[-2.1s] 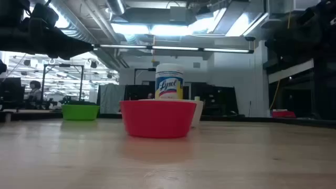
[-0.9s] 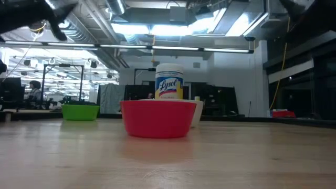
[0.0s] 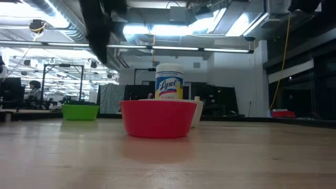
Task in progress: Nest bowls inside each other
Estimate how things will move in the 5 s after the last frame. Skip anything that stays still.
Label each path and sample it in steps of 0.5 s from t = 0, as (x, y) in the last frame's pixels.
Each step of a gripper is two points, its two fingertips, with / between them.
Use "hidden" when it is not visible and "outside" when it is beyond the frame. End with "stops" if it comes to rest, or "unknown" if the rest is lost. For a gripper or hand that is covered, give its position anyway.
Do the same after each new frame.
green bowl: (80, 112) (80, 112) (80, 112) (80, 112) (91, 103) (119, 81) (154, 72) (165, 82) (168, 89) (168, 100) (174, 102)
robot's left gripper: (105, 67)/(106, 67) (97, 87)/(100, 86) (97, 104)/(99, 105) (95, 106)/(98, 106) (82, 115)/(84, 116) (126, 79)/(126, 79) (161, 76)/(162, 76) (173, 71)/(173, 71) (176, 89)/(176, 89) (174, 96)/(174, 96) (180, 100)/(181, 100)
robot's right gripper: (297, 6)/(294, 12) outside/(313, 4) outside/(314, 3) outside outside outside outside stops

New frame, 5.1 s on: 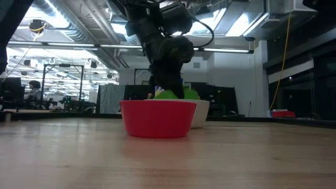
robot's left gripper: (181, 100)/(182, 99) (181, 100)/(183, 97) (149, 44)/(148, 40) (76, 21)/(73, 13) outside outside outside outside (115, 5)/(115, 5) outside outside

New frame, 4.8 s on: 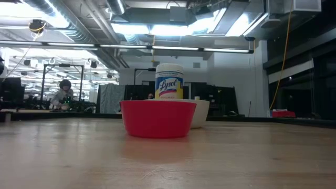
purple bowl: hidden hidden hidden hidden (174, 74) (175, 85) (176, 90) (176, 93) (176, 100) (176, 106) (178, 106)
robot's left gripper: outside outside outside (158, 41)/(158, 41) (174, 74)/(174, 74) (178, 90)/(178, 90) (179, 96)/(179, 96) (178, 99)/(178, 99) (176, 105)/(176, 105) (177, 110)/(177, 110) (181, 109)/(181, 109)

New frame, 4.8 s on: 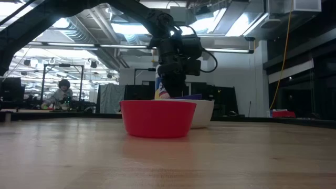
robot's left gripper: (180, 109)/(180, 109) (182, 109)/(181, 108) (189, 95)/(188, 93) (197, 65)/(198, 61) outside outside (119, 6)/outside (137, 56)/(141, 53) (137, 78)/(140, 76) (131, 101)/(139, 100) (130, 103)/(137, 102)

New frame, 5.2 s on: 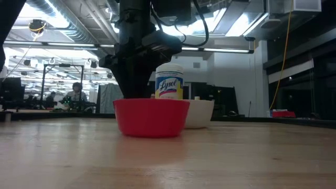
red bowl: (151, 118) (150, 118) (150, 118) (149, 118) (148, 119) (154, 111) (187, 22) (183, 46) (175, 65) (181, 82) (181, 90)
robot's left gripper: (130, 103)/(137, 102) (130, 102)/(137, 103) (130, 106)/(136, 106) (122, 118)/(128, 119) (129, 118)/(129, 118) (130, 115)/(130, 115) (171, 30)/(171, 30) (167, 55)/(167, 55) (158, 72)/(158, 72) (163, 87)/(163, 87) (162, 88)/(162, 88)

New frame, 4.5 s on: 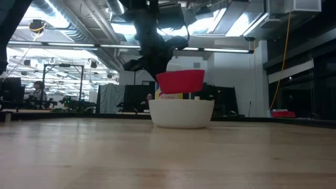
red bowl: (181, 81) (181, 89) (181, 98) (181, 104) (180, 105) (181, 107) stops
robot's left gripper: (162, 87)/(162, 87) (162, 88)/(162, 88) (163, 98)/(163, 98) (164, 106)/(164, 106) (166, 106)/(171, 105) (168, 90)/(176, 87) (184, 67)/(191, 63) outside outside outside outside

